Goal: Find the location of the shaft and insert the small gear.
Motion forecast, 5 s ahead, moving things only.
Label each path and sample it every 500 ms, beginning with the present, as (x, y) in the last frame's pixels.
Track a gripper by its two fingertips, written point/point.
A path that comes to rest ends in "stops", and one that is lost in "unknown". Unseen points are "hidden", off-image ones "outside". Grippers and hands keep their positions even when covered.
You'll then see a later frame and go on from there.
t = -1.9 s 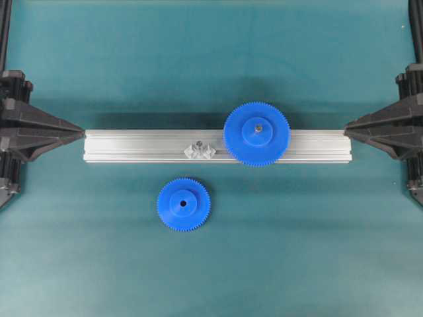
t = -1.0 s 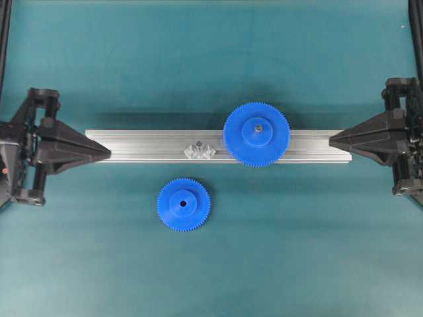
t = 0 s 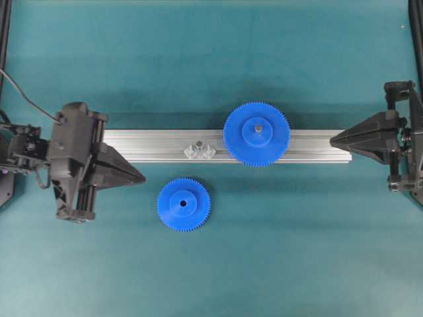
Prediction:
left gripper: (145, 178)/(145, 181) (157, 182)/(157, 185) (168, 186)/(168, 189) (179, 192)/(179, 196) (181, 193)/(181, 196) (184, 194)/(183, 197) (186, 194)/(185, 198) (186, 193)/(186, 197) (184, 193)/(183, 198) (184, 190)/(183, 203) (185, 184)/(182, 210)

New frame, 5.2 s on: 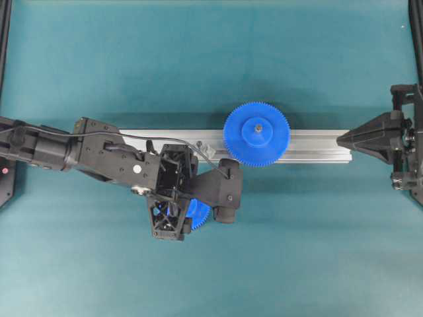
small blue gear: (184, 204) (184, 204) (184, 204) (184, 204) (184, 204) (184, 204) (183, 203) (182, 194) (184, 180) (188, 168) (191, 156)
left gripper: (185, 178)/(181, 217) (184, 178)/(180, 217) (184, 181)/(181, 219) (184, 186)/(182, 219) (184, 190)/(183, 218) (184, 191)/(183, 217) (184, 189)/(182, 216) (183, 181)/(180, 208) (185, 166)/(182, 194) (189, 154)/(186, 182) (193, 142)/(190, 170)

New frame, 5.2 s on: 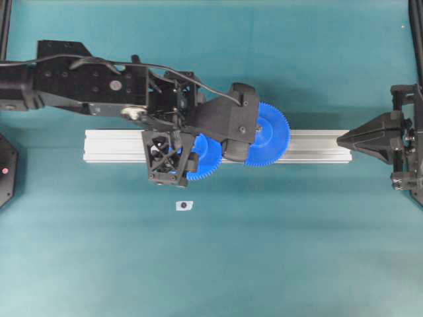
small blue gear: (193, 151) (202, 146) (205, 145) (204, 147) (201, 149) (201, 150) (203, 149) (201, 144) stops
left gripper: (195, 137)/(191, 165) (204, 132)/(200, 160) (207, 131)/(203, 159) (206, 133)/(202, 161) (203, 135)/(199, 163) (203, 136)/(199, 164) (205, 135)/(201, 163) (202, 130)/(199, 158) stops

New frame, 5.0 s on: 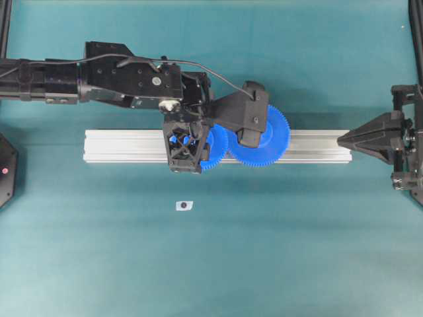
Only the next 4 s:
left gripper: (202, 128)/(199, 156) (201, 130)/(199, 158) (201, 133)/(198, 159) (201, 133)/(199, 161) (202, 131)/(199, 161) (201, 124)/(198, 157) (197, 121)/(194, 154) stops

